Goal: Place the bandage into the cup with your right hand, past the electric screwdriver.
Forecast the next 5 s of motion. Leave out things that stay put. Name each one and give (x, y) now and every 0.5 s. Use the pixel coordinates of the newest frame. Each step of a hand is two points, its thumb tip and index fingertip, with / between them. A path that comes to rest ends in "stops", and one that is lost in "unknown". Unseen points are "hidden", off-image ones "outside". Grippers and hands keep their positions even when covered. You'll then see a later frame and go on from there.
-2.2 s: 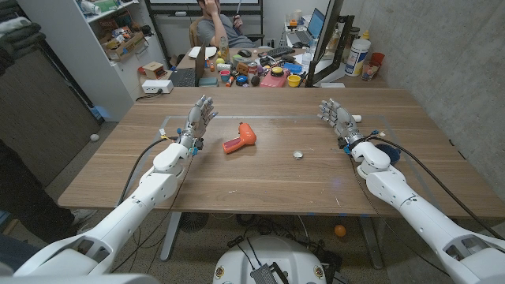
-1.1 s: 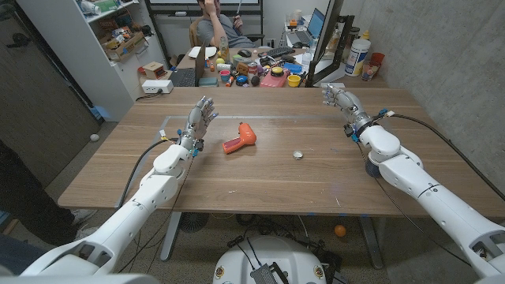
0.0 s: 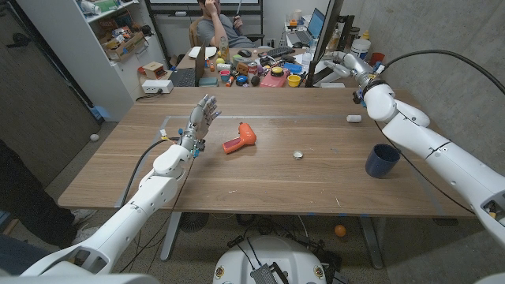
left robot hand: (220, 112)/(214, 98) (221, 111)/(215, 96) (224, 110)/(219, 95) (229, 110)/(223, 96) (232, 111)/(227, 97) (233, 112)/(228, 98) stops
right robot hand: (324, 63)/(326, 54) (330, 63)/(335, 50) (345, 68)/(349, 57) (358, 79)/(366, 69) (362, 88)/(374, 79) (360, 97)/(374, 87) (357, 105)/(372, 95) (355, 112)/(370, 101) (353, 117)/(367, 105) (353, 120)/(364, 108) (353, 123)/(362, 111)
gloved human hand: outside outside (49, 24)/(77, 2) (54, 36)/(82, 16) (56, 44)/(87, 25) (52, 54)/(88, 36) (53, 63)/(91, 46) (56, 71)/(95, 56) (60, 76)/(98, 63) (63, 80)/(100, 70) (68, 83)/(101, 74)

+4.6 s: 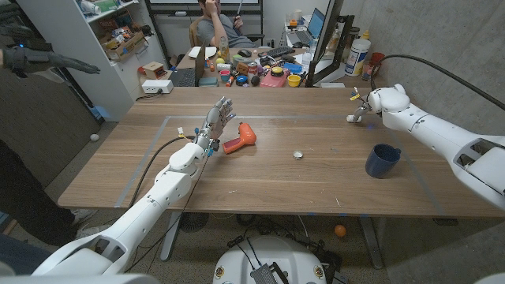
white bandage roll: (354, 118) (354, 118) (354, 118) (353, 116) (353, 110) (357, 102) (360, 96) (368, 95) (376, 98) (385, 104) (394, 111)
left robot hand: (235, 114)/(230, 100) (236, 114)/(230, 100) (236, 115)/(231, 101) (236, 115)/(231, 102) (235, 115)/(231, 101) (235, 113)/(230, 99) (235, 111)/(230, 98) (237, 110)/(231, 96) (240, 110)/(235, 95) (244, 110)/(239, 95) (245, 109)/(241, 95)
right robot hand: (353, 121)/(364, 109) (353, 123)/(361, 111) (353, 122)/(358, 113) (353, 120)/(356, 112) (353, 114)/(356, 106) (356, 106)/(359, 98) (360, 100)/(362, 92) (368, 99)/(370, 92) (376, 102)/(378, 94) (386, 108)/(387, 100) (395, 115)/(396, 107)
gloved human hand: (64, 81)/(100, 71) (69, 84)/(101, 75) (72, 80)/(92, 78) (73, 74)/(84, 78) (68, 64)/(80, 67) (60, 55)/(71, 58) (52, 51)/(61, 54) (41, 50)/(50, 54) (24, 56)/(32, 59) (2, 65)/(7, 67) outside

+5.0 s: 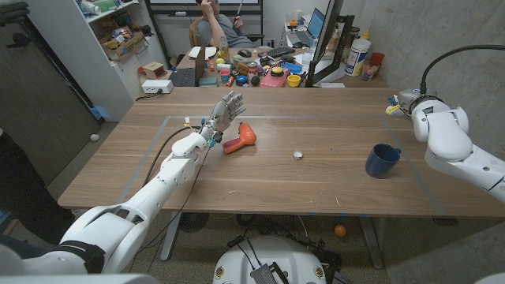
white bandage roll: (394, 111) (391, 121) (387, 130) (387, 136) (388, 141) (388, 144) hidden hidden hidden hidden hidden
right robot hand: (395, 115)/(396, 107) (393, 125)/(394, 118) (390, 134)/(390, 126) (390, 140)/(390, 132) (389, 144)/(390, 137) (388, 149)/(390, 141) (385, 151)/(388, 141) (381, 152)/(387, 142) (379, 152)/(386, 141) (381, 144)/(389, 135) (378, 134)/(388, 124)

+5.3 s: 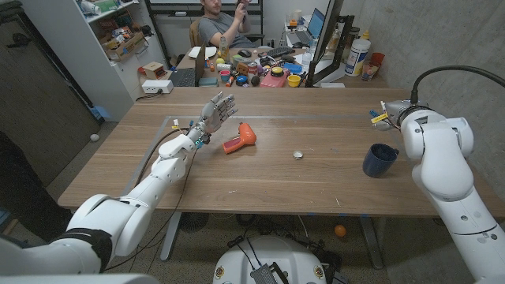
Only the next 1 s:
left robot hand: (238, 110)/(233, 95) (234, 110)/(228, 95) (227, 110)/(222, 95)
right robot hand: (374, 127)/(385, 117) (370, 114)/(381, 103) (372, 99)/(380, 90)

